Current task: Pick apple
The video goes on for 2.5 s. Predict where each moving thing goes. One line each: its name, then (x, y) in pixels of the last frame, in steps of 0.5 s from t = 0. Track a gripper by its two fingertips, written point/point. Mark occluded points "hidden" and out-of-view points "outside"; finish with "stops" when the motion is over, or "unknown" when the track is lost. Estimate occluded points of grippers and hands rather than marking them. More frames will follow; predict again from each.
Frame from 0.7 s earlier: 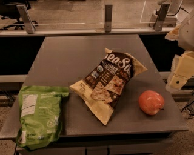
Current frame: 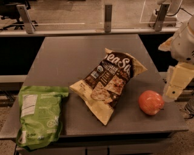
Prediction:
red apple: (152, 103) (152, 103) (152, 103) (152, 105) (152, 107) (161, 91)
robot gripper: (159, 48)/(167, 100) (153, 64)/(162, 116) (147, 80)/(156, 133) (145, 89)/(151, 124) (145, 94)/(149, 118) (154, 77)/(160, 105)

